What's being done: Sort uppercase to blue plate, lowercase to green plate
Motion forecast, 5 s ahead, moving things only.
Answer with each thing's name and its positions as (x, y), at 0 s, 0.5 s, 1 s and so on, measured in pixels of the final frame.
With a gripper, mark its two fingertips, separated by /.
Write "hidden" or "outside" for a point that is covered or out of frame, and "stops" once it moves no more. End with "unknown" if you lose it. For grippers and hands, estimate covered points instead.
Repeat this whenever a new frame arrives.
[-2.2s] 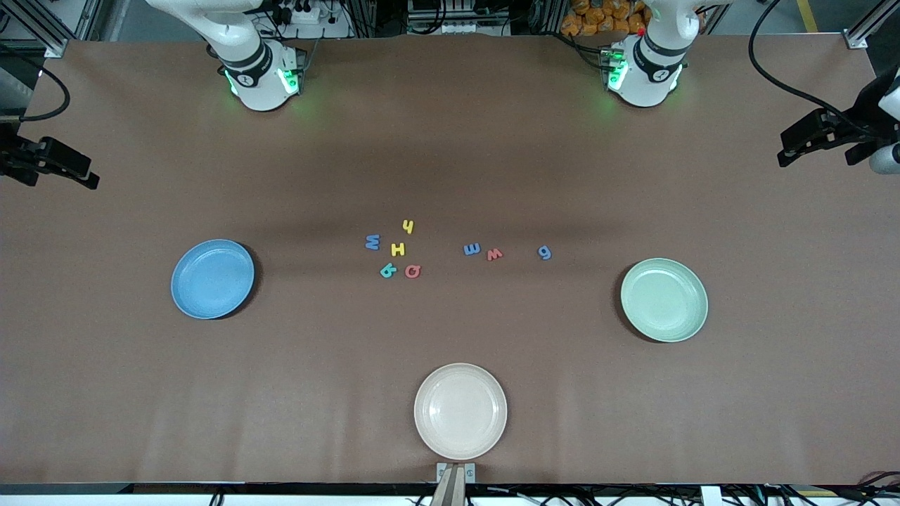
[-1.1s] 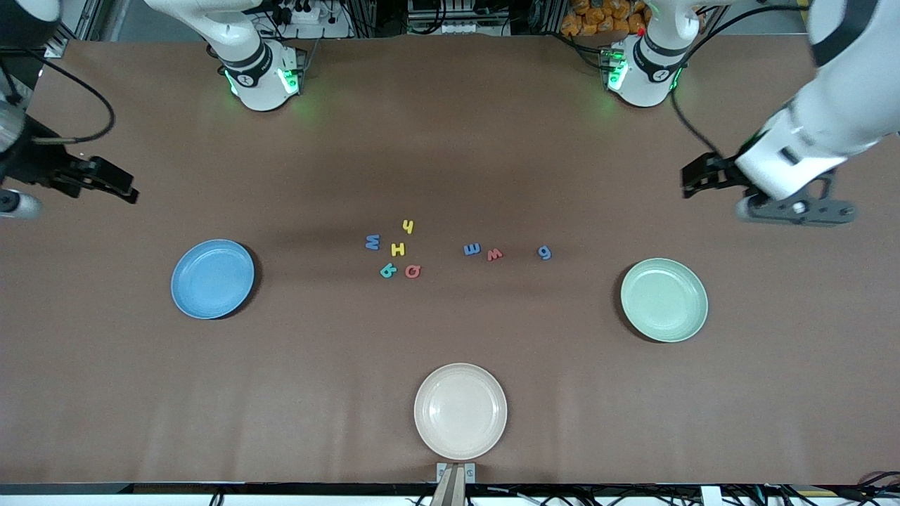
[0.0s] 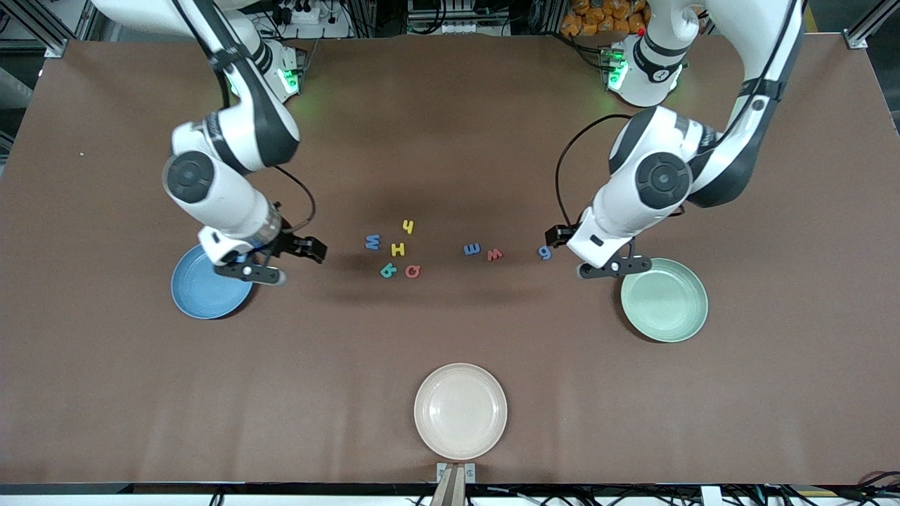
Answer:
robot's left gripper: (555, 244)/(596, 239) (525, 246)/(562, 236) (523, 254)/(557, 241) (529, 253)/(558, 242) (536, 256)/(561, 245) (536, 255)/(560, 245) (536, 256)/(558, 247) (538, 256)/(554, 249) (540, 260)/(550, 255) (552, 268)/(561, 263) (591, 281)/(601, 276)
robot's right gripper: (282, 254)/(320, 259) (333, 259)/(369, 264) (339, 263)/(374, 268) (348, 249)/(382, 251) (352, 246)/(386, 246) (351, 245)/(382, 244) (352, 244)/(380, 243) (354, 245)/(380, 246) (363, 239)/(387, 240) stops

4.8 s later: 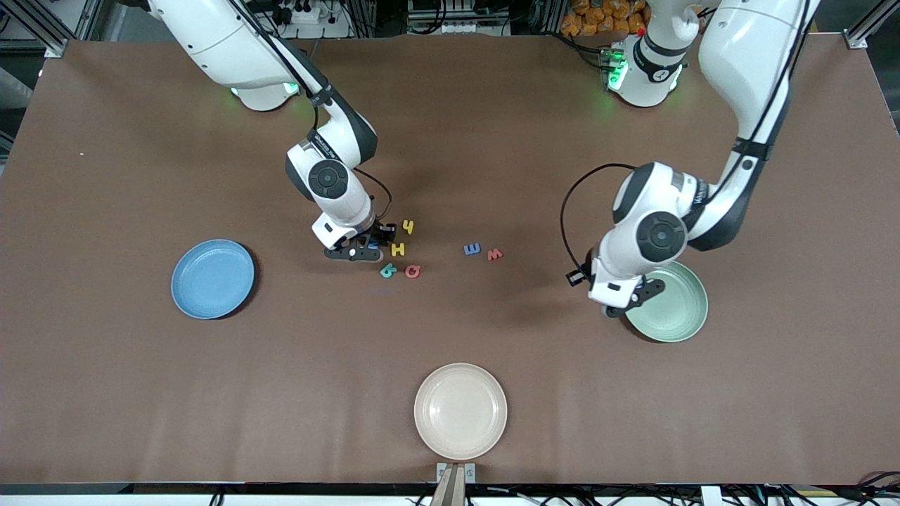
robot's left gripper: (578, 275)/(588, 270) (612, 287)/(623, 283) (661, 294)/(672, 292) (657, 297)/(679, 291) (655, 302)/(695, 293) (629, 284)/(673, 279) (601, 276)/(647, 275) (564, 260)/(611, 261) (539, 251)/(586, 255) (520, 251)/(566, 254) (488, 246)/(532, 248)
robot's right gripper: (364, 242)/(385, 242) (365, 242)/(383, 243) (366, 243)/(380, 244) (367, 243)/(380, 244) (365, 245)/(378, 245) (350, 254)/(363, 254) (321, 265)/(335, 264) (261, 274)/(275, 270) (208, 272)/(222, 268) (209, 263)/(221, 258) (206, 264)/(227, 257)

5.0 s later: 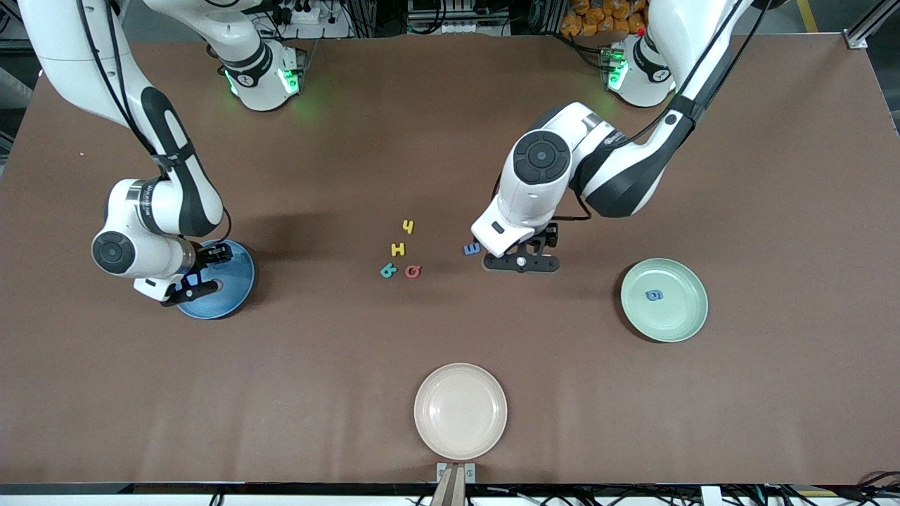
robot's left gripper: (489, 246)/(533, 248) (465, 243)/(506, 246) (469, 244)/(509, 249) (478, 243)/(515, 258) (484, 244)/(515, 268) (477, 248)/(506, 274) (468, 245)/(496, 271) (465, 239)/(490, 267) (457, 229)/(475, 260) (460, 230)/(476, 260) (463, 225)/(478, 254)
robot's right gripper: (206, 264)/(227, 257) (192, 267)/(215, 259) (178, 272)/(204, 264) (209, 275)/(235, 269) (228, 271)/(264, 267) (258, 262)/(297, 260) (287, 260)/(325, 256) (313, 250)/(349, 247) (336, 240)/(371, 239) (341, 243)/(375, 243) (348, 242)/(380, 244)

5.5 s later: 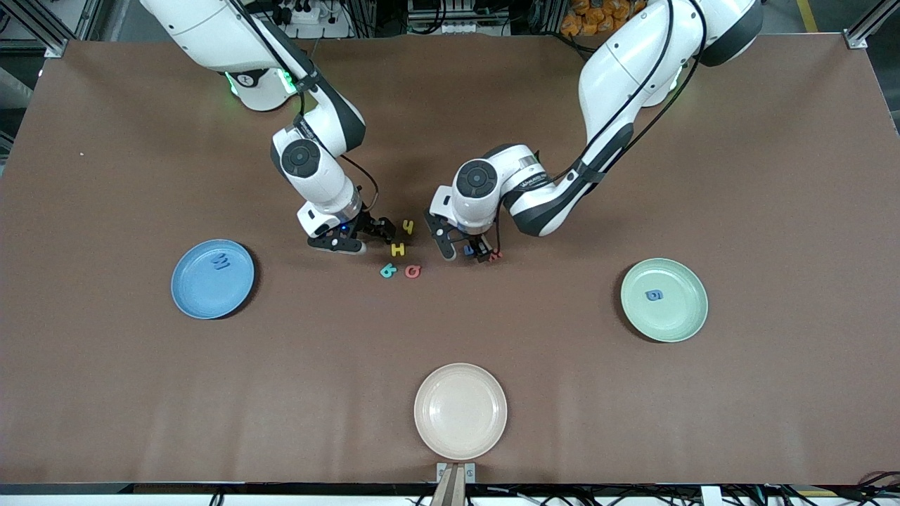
blue lowercase letter m: (471, 249) (471, 249) (471, 249) hidden hidden hidden (688, 299) (682, 296) (671, 298) stops
robot's left gripper: (463, 227)/(477, 254) (466, 231)/(478, 255) (470, 241)/(477, 254) (473, 248)/(478, 256) (503, 253)/(510, 262) (594, 278)/(605, 285) (680, 292)/(693, 297) (682, 288)/(693, 291) (668, 287)/(689, 292) (667, 283)/(708, 295) (636, 273)/(680, 284)
robot's right gripper: (356, 238)/(388, 241) (369, 232)/(400, 236) (365, 241)/(398, 245) (369, 245)/(401, 250) (374, 247)/(403, 252) (381, 248)/(409, 252) (385, 250)/(405, 252) stops

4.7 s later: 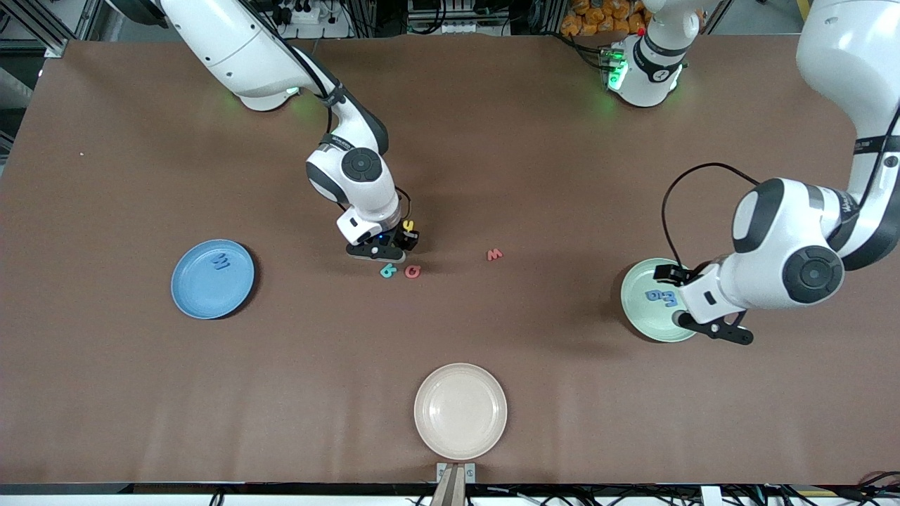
robot's left gripper: (661, 279)/(704, 291) (620, 270)/(663, 280) (562, 251)/(607, 256) (501, 222)/(544, 226) (456, 210)/(498, 213) (416, 200)/(457, 202) (394, 201)/(432, 203) (387, 216)/(424, 219) (389, 220)/(420, 223) stops
robot's right gripper: (389, 252)/(402, 253) (389, 252)/(402, 253) (379, 258)/(392, 259) (356, 268)/(369, 267) (328, 278)/(342, 276) (286, 287)/(300, 283) (262, 281)/(275, 276) (207, 276)/(221, 269) (185, 277)/(199, 268) stops

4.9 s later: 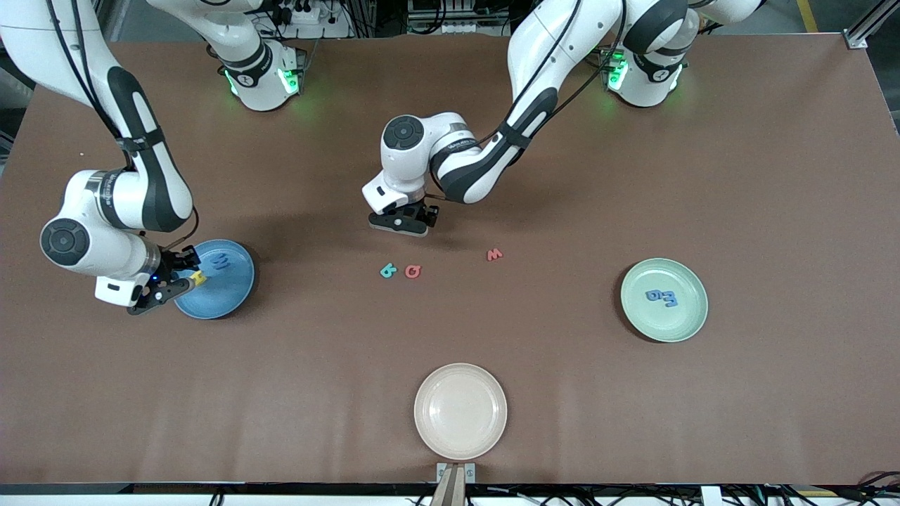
robot's left gripper: (394, 223)/(420, 228) (393, 221)/(418, 227) (394, 221)/(417, 227) (395, 221)/(417, 227) (396, 222)/(416, 227) (402, 224)/(412, 227) (404, 226)/(414, 229) (442, 237)/(453, 238) (517, 251)/(529, 251) (597, 265)/(610, 264) (617, 274)/(629, 273)
robot's right gripper: (178, 277)/(196, 268) (208, 277)/(227, 271) (257, 274)/(274, 272) (286, 270)/(303, 269) (309, 268)/(325, 270) (329, 265)/(345, 273) (336, 265)/(353, 279) (357, 266)/(374, 280) (378, 265)/(392, 279) stops

